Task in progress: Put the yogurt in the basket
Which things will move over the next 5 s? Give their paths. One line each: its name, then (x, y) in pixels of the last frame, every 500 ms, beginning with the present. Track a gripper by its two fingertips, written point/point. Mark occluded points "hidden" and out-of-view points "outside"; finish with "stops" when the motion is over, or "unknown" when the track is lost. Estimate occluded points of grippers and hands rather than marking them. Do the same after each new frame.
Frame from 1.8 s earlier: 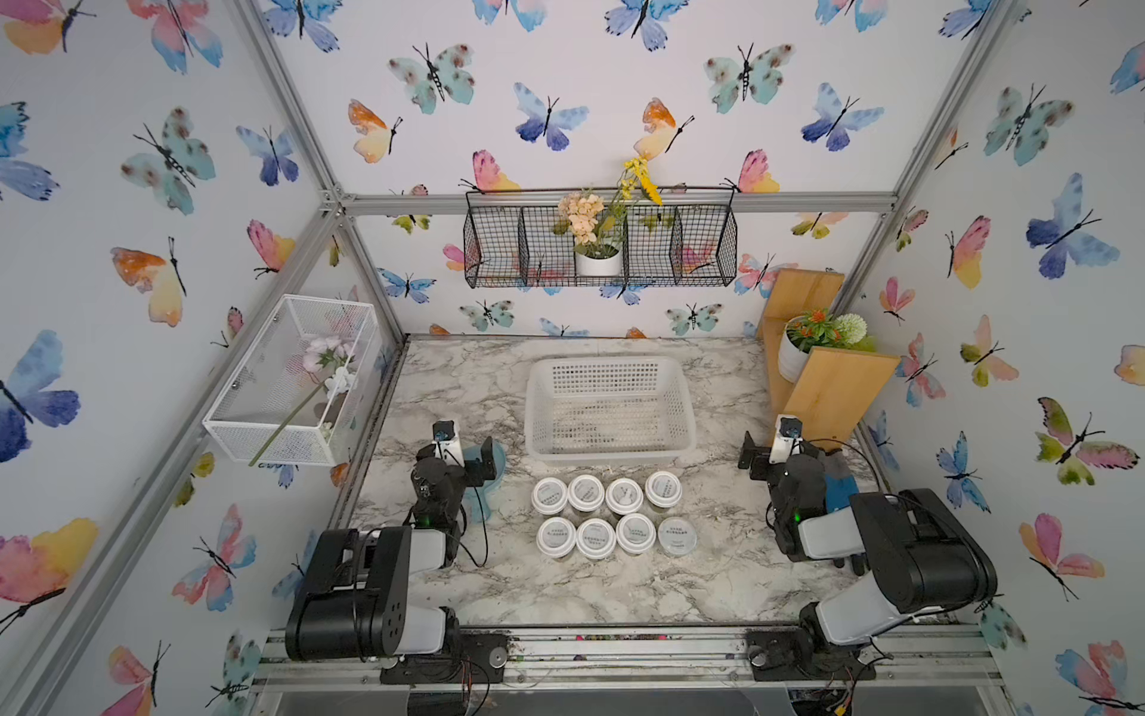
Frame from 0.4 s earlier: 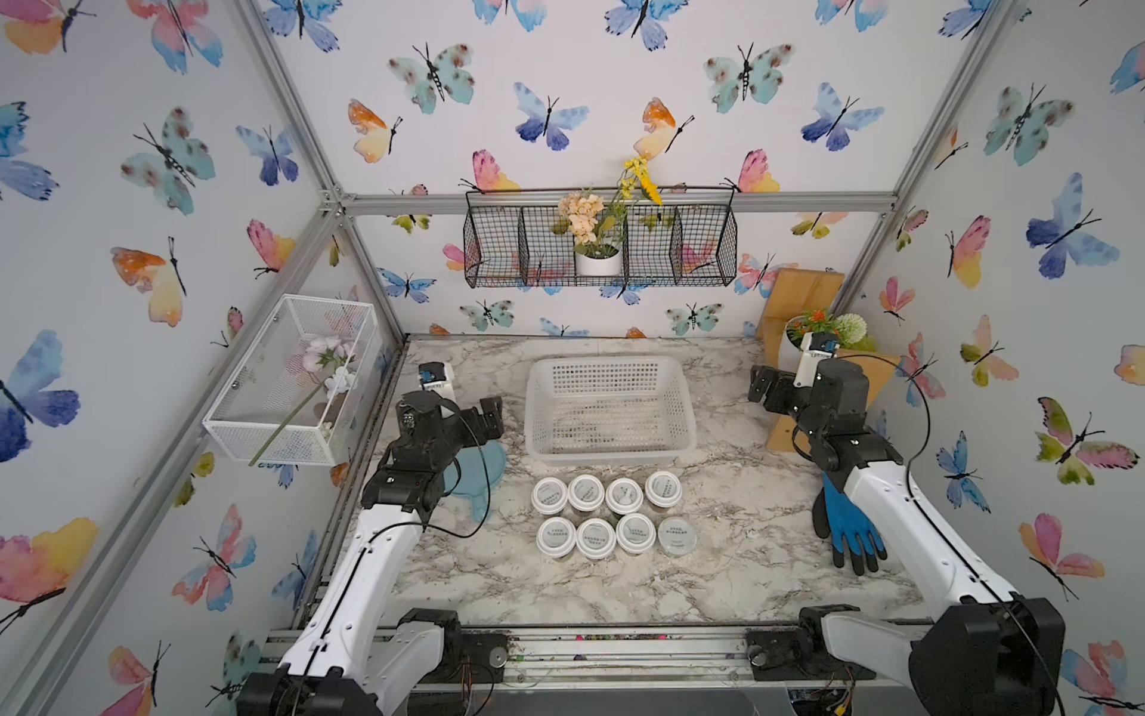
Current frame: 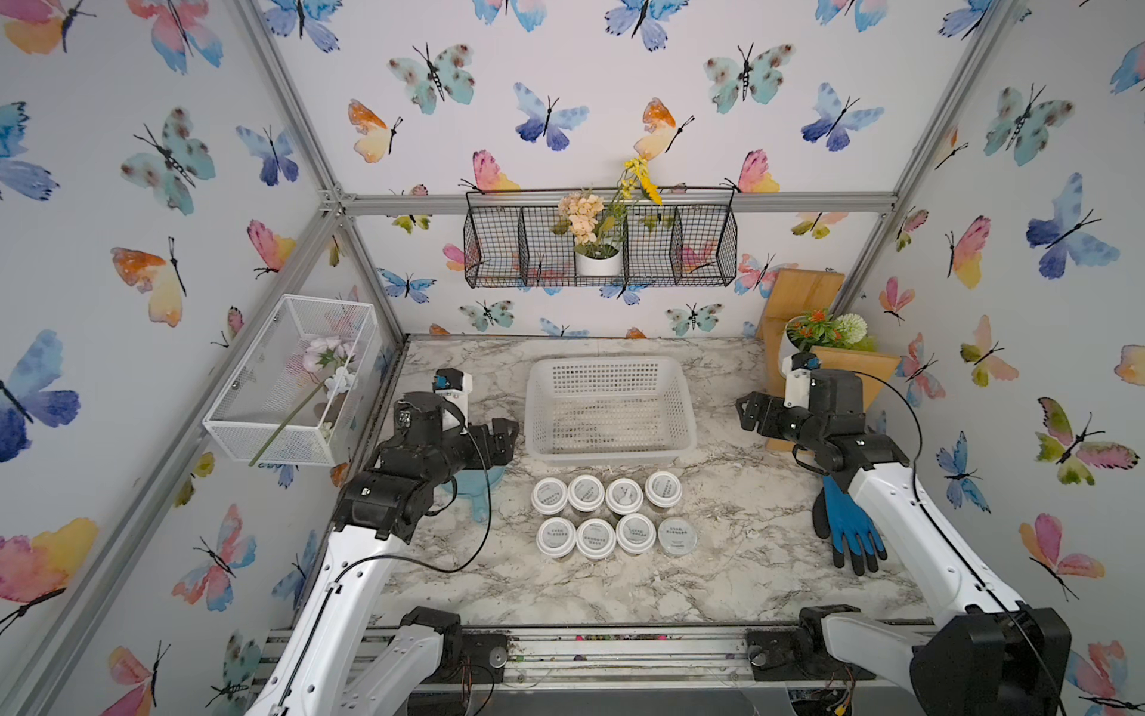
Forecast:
left gripper: (462, 431)/(512, 433) (513, 483)/(562, 490) (522, 483)/(567, 490) (524, 485)/(567, 492) stops
right gripper: (741, 405)/(787, 412) (730, 439)/(776, 444) stops

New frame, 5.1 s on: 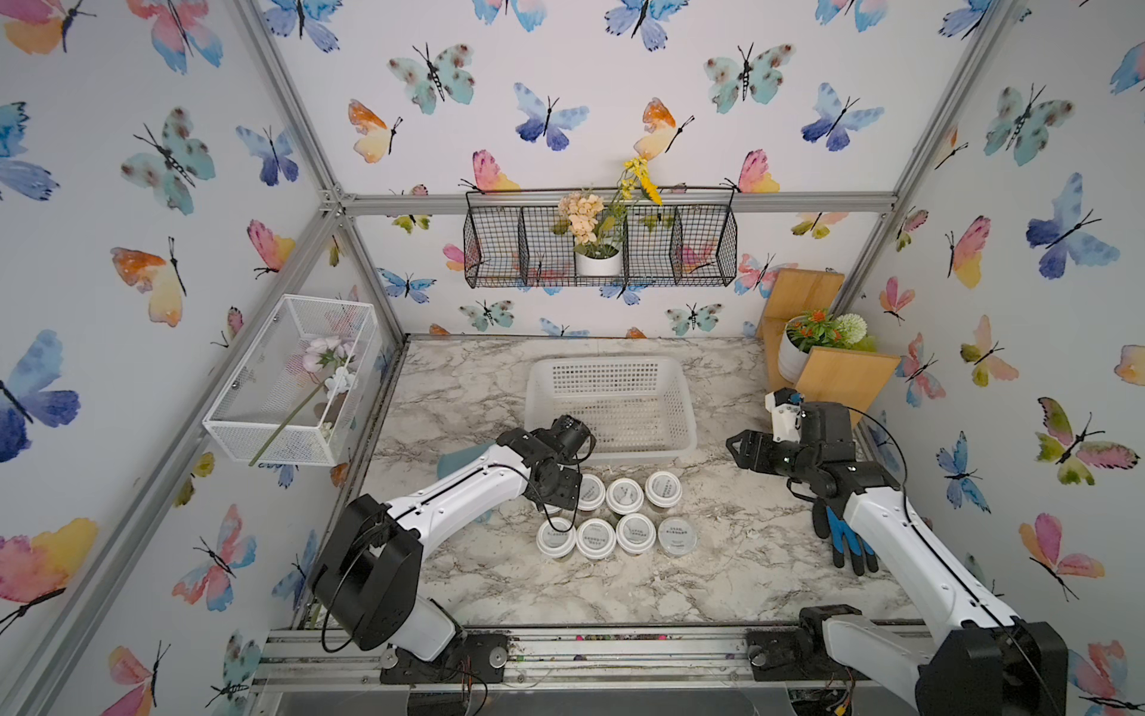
left gripper: (530, 489)/(572, 499) (531, 490)/(571, 501) (531, 490)/(571, 503) (533, 492)/(567, 503) (533, 492)/(567, 503) (536, 483)/(570, 493) (539, 473)/(573, 484) (541, 445)/(575, 455) (543, 405)/(577, 414) (544, 385)/(578, 394) (546, 386)/(580, 395)

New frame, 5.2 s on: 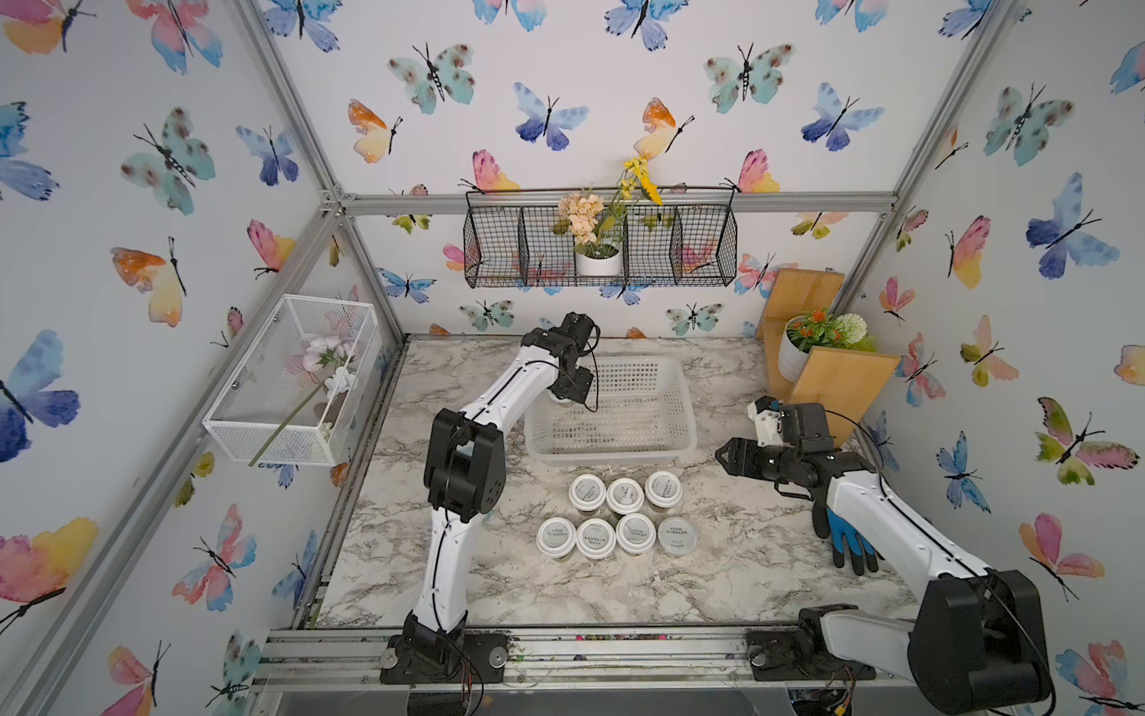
left gripper: (547, 388)/(581, 397) (544, 394)/(578, 403) (540, 394)/(583, 403) (522, 388)/(569, 392) (490, 456)/(540, 460) (515, 503)/(565, 510) (522, 514)/(569, 523) (526, 522)/(570, 532) (529, 527)/(572, 538) stops
right gripper: (719, 453)/(766, 455) (709, 458)/(755, 458) (705, 460)/(751, 458) (703, 444)/(750, 442) (703, 453)/(750, 449) (692, 464)/(739, 456) (680, 476)/(726, 465) (678, 478)/(724, 466) stops

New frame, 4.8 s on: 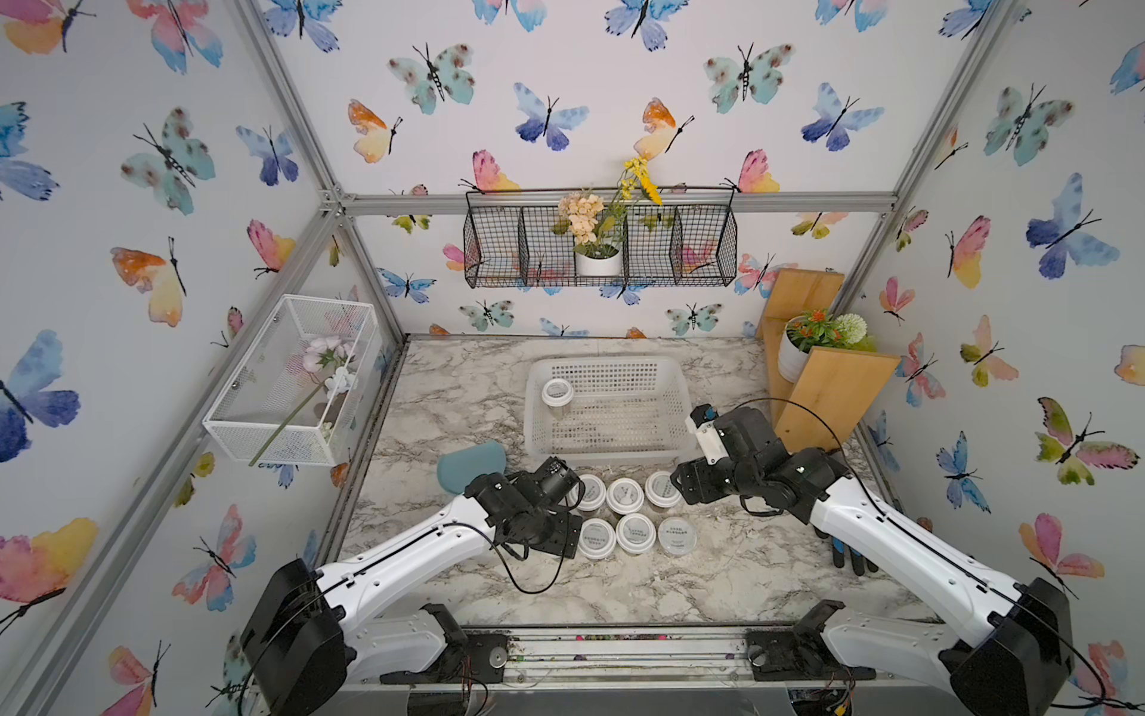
left gripper: (533, 528)/(576, 541) (535, 529)/(575, 541) (537, 529)/(574, 540) (538, 517)/(574, 527) (544, 494)/(580, 505) (552, 451)/(588, 462) (547, 417)/(582, 426) (539, 418)/(573, 427) stops

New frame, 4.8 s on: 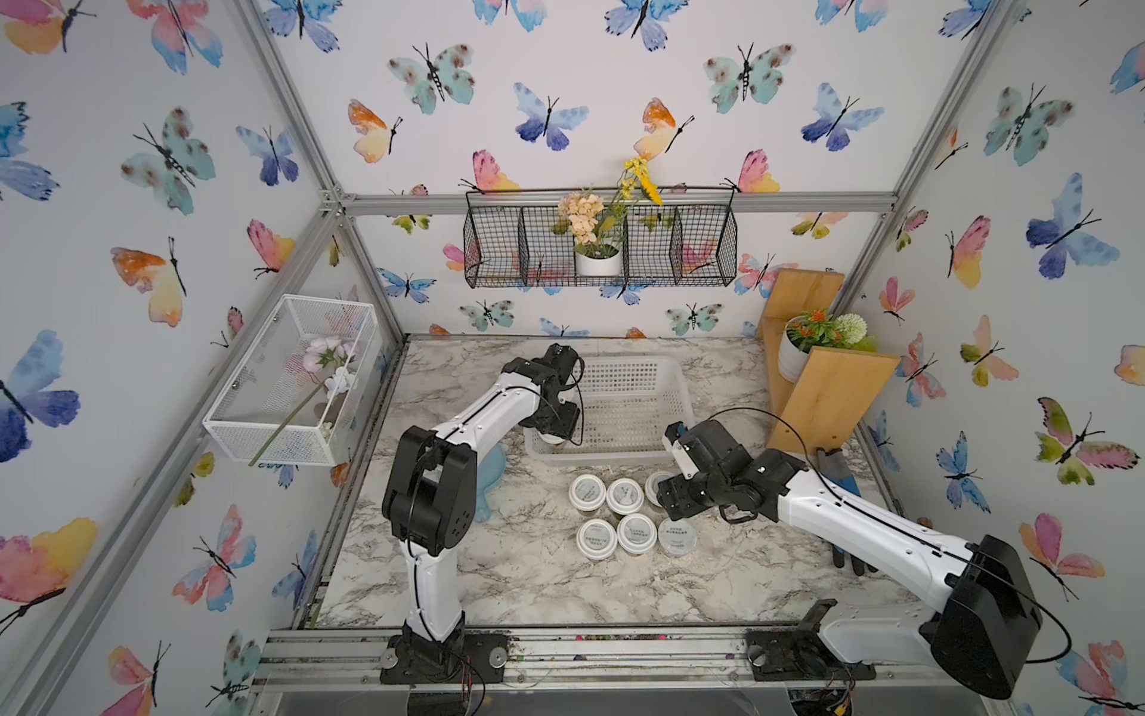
left gripper: (537, 424)/(571, 433) (537, 424)/(572, 434) (536, 425)/(575, 436) (534, 419)/(578, 428) (526, 419)/(573, 425) (528, 463)/(577, 470) (524, 474)/(574, 480) (532, 476)/(581, 482) (545, 481)/(591, 488) (569, 487)/(614, 496) (568, 487)/(612, 497)
right gripper: (658, 496)/(701, 480) (658, 496)/(701, 480) (658, 496)/(701, 480) (658, 496)/(701, 480) (667, 490)/(712, 475) (677, 483)/(725, 470) (680, 482)/(728, 469) (677, 483)/(724, 470) (673, 485)/(720, 472) stops

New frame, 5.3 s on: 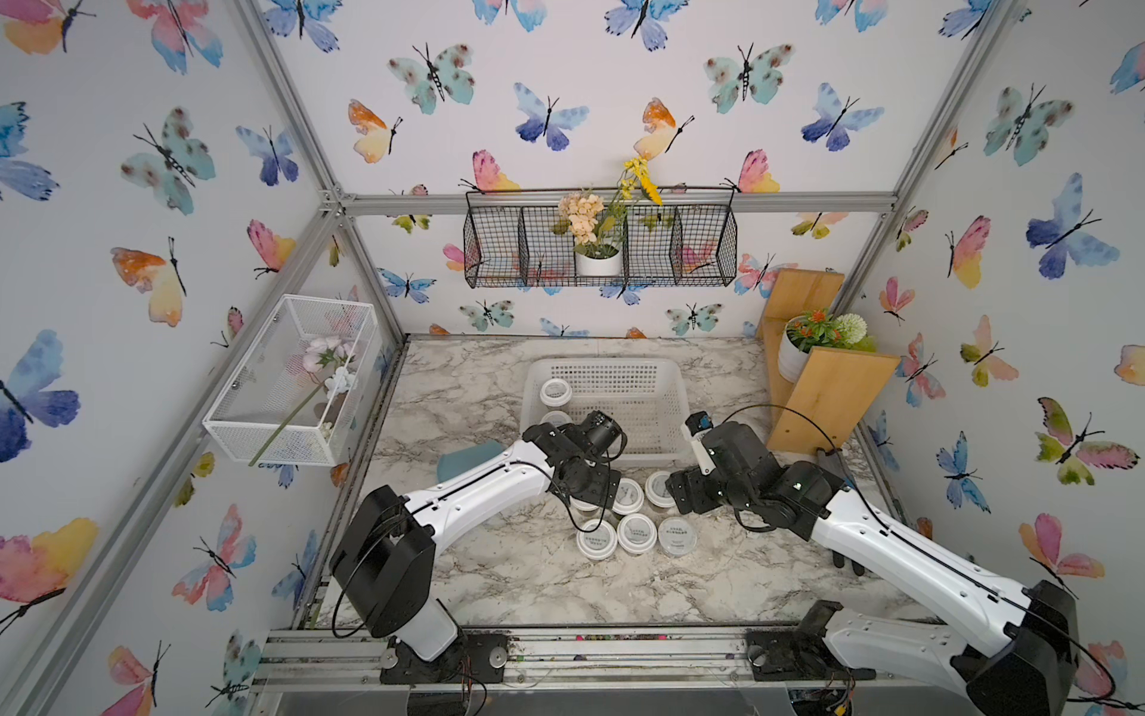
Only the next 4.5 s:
left gripper: (567, 487)/(610, 498) (567, 487)/(610, 498) (567, 487)/(610, 498) (569, 489)/(605, 499) (569, 489)/(603, 499) (563, 485)/(598, 495) (558, 480)/(593, 491) (553, 471)/(589, 482) (557, 441)/(593, 452) (572, 410)/(608, 421)

